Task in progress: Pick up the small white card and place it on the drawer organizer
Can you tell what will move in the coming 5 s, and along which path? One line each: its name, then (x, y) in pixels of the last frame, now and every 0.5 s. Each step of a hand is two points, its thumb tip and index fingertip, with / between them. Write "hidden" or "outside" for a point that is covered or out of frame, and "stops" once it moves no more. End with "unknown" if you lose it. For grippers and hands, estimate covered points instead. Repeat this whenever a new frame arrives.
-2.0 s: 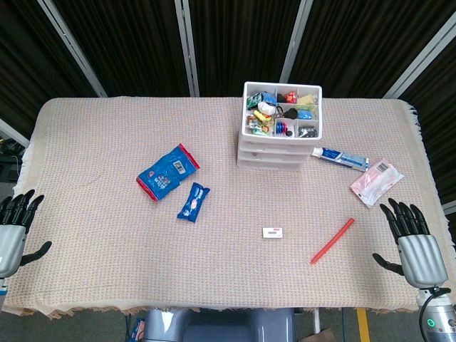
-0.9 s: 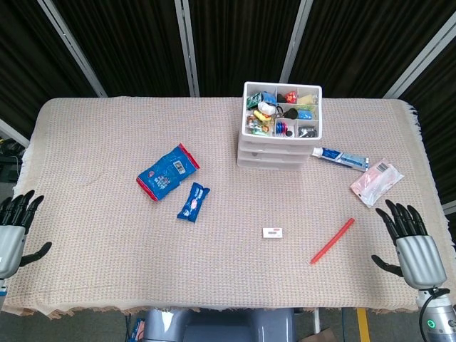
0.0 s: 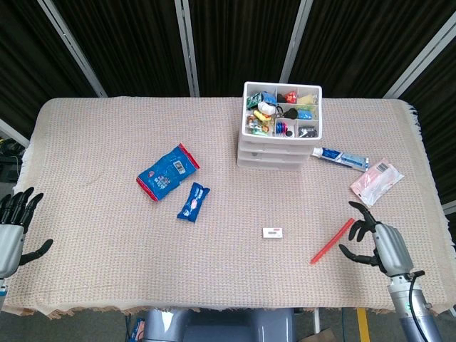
white drawer organizer: (279, 126) (279, 126) (279, 126) (279, 126) (279, 126) (279, 126) (279, 126) (278, 126) (276, 129) (275, 133) (274, 135)
translucent plastic drawer: (279, 131) (279, 131) (279, 131) (279, 131) (279, 131) (279, 131) (279, 131) (278, 132) (275, 135) (273, 140) (273, 142)
right robot hand: (340, 246)/(349, 202) (292, 223)/(296, 192) (264, 201)/(269, 175) (246, 190)/(252, 168) (244, 180)/(252, 161) (253, 168)/(263, 151) (257, 162)/(267, 148) (257, 160)/(264, 150) (255, 164)/(260, 154) (257, 174)/(261, 163) (262, 180)/(265, 166)

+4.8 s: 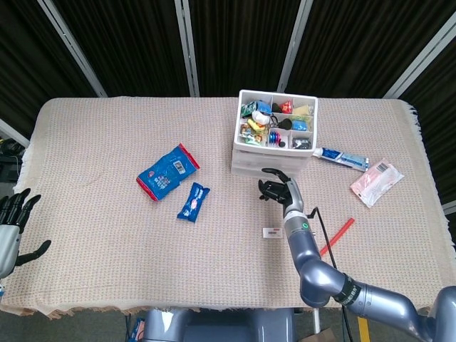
translucent plastic drawer: (273, 142) (273, 142) (273, 142) (273, 143) (272, 148) (271, 151) (271, 157) stops
right robot hand: (260, 180)/(262, 170) (264, 180)/(270, 160) (272, 179)/(278, 158) (278, 177)/(283, 158) (281, 175)/(282, 164) (281, 178)/(283, 169) (285, 187)/(286, 177) (285, 202)/(287, 188) (278, 225)/(280, 203) (272, 242)/(273, 219) (268, 241)/(269, 219)

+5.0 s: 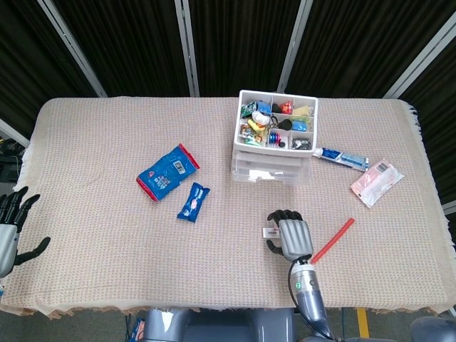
small white card: (272, 233) (272, 233) (272, 233) (270, 231) (275, 224) (299, 192) (297, 169) (290, 163) (288, 167) stops
right robot hand: (268, 241)/(269, 219) (270, 242)/(269, 222) (274, 239)/(274, 223) (273, 238)/(273, 223) (278, 232)/(280, 217) (301, 201)/(306, 185) (299, 177)/(303, 162) (297, 167)/(298, 148) (296, 180)/(295, 155) (303, 213)/(289, 181) (293, 229)/(272, 201)

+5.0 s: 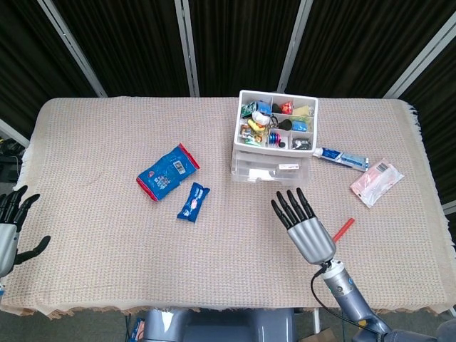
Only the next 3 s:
translucent plastic drawer: (271, 160) (271, 160) (271, 156) (272, 147) (273, 141) stops
right robot hand: (293, 229)/(272, 201) (284, 224)/(264, 196) (279, 215)/(259, 187) (276, 203)/(258, 176) (276, 196)/(259, 169) (279, 202)/(262, 174) (307, 225)/(297, 182)

